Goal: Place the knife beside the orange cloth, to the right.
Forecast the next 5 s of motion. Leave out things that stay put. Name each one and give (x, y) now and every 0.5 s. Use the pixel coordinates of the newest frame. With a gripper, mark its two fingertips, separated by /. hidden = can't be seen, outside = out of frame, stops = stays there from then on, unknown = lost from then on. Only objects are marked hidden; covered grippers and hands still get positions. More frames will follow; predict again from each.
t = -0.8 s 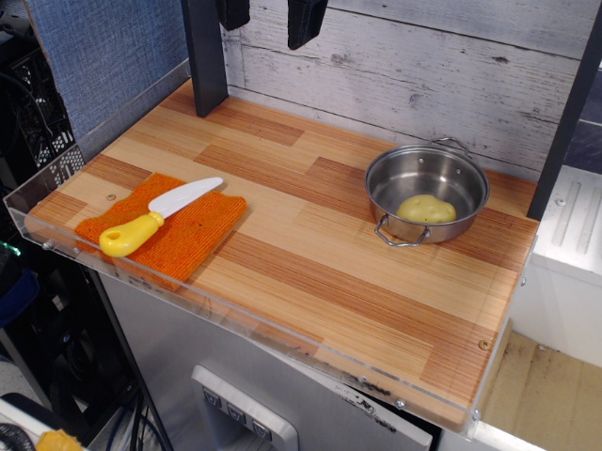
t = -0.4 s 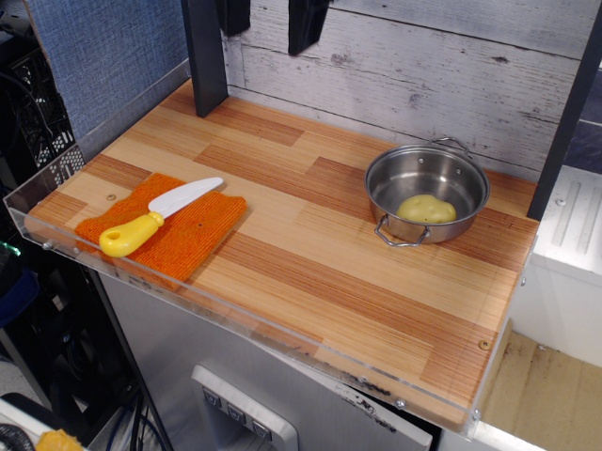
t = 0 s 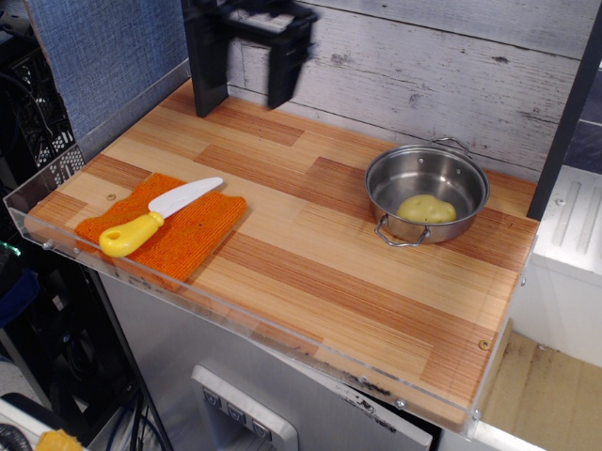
toy knife with yellow handle: (156, 217) (156, 217) (156, 217) (156, 217) (156, 214) (155, 210) (152, 209) stops
black robot gripper: (211, 86)/(278, 105) (153, 139)/(216, 163) (113, 182)/(170, 210) (88, 200)/(144, 229) (71, 216)/(126, 243) (75, 225)/(123, 249) (79, 227)/(119, 247) (77, 226)/(124, 248) (75, 227)/(130, 254) (82, 228)/(123, 247) (88, 228)/(121, 244)

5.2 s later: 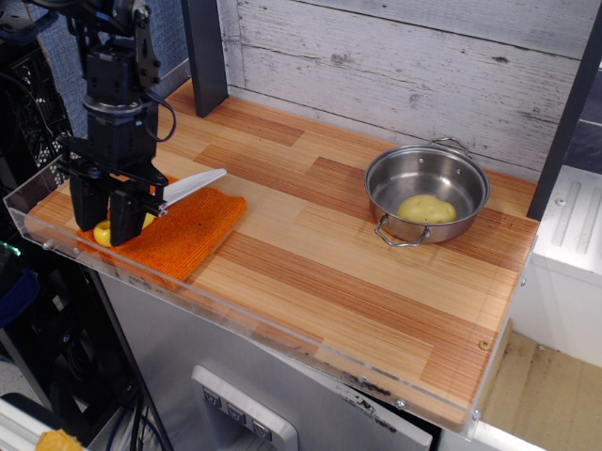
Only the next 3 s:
toy knife with yellow handle: (153, 206) (229, 212) (315, 290) (317, 264) (342, 202) (292, 213) (259, 254)
black robot gripper: (90, 228)/(122, 244) (161, 228)/(192, 250) (240, 303)/(268, 333) (251, 300)/(283, 325) (279, 233)/(315, 253) (237, 243)/(277, 259) (208, 267)/(253, 284)

